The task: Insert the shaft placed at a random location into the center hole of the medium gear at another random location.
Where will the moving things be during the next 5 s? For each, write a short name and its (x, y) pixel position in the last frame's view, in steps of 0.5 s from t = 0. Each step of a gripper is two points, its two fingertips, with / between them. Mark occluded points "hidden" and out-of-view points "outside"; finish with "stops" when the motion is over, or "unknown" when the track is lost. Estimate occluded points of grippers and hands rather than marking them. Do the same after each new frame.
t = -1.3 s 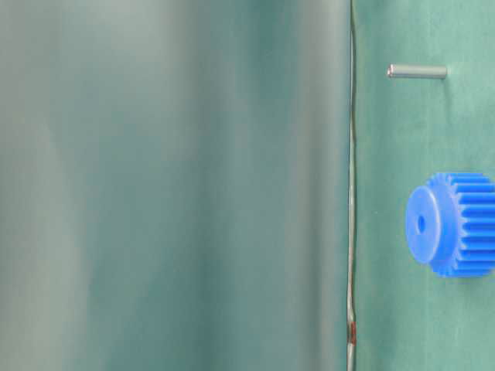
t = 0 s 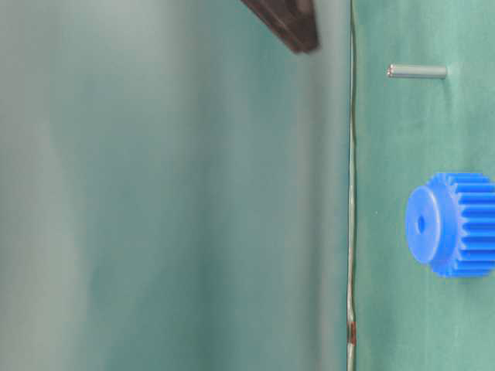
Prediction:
metal shaft: (417, 71) (417, 71) (417, 72) (414, 73) (375, 73) (335, 91) (341, 172) (355, 216) (397, 224) (416, 223) (428, 224)
black gripper: (312, 49)/(300, 51) (352, 65)/(341, 64) (379, 73)/(372, 71) (397, 80)/(393, 77) (357, 80)/(354, 78) (316, 98)/(313, 96) (319, 180)/(317, 178) (331, 224)/(328, 221) (374, 232)/(371, 230) (393, 232)/(390, 230) (405, 234)/(402, 231)

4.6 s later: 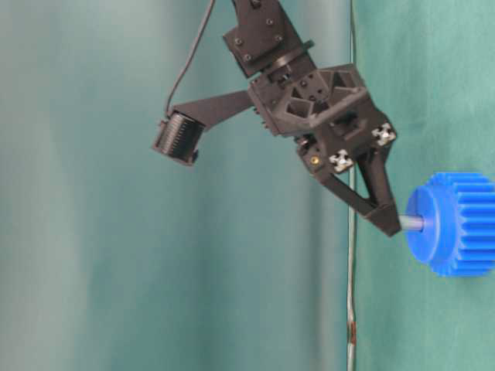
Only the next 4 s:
metal shaft: (418, 223) (430, 224) (438, 225) (437, 224) stops
black gripper: (394, 232)/(391, 230) (407, 234)/(404, 231) (416, 236)/(411, 232) (396, 233)/(385, 227) (282, 219)/(281, 209) (187, 192)/(194, 182) (166, 107)/(164, 100) (156, 41)/(140, 28) (159, 29)/(145, 13)

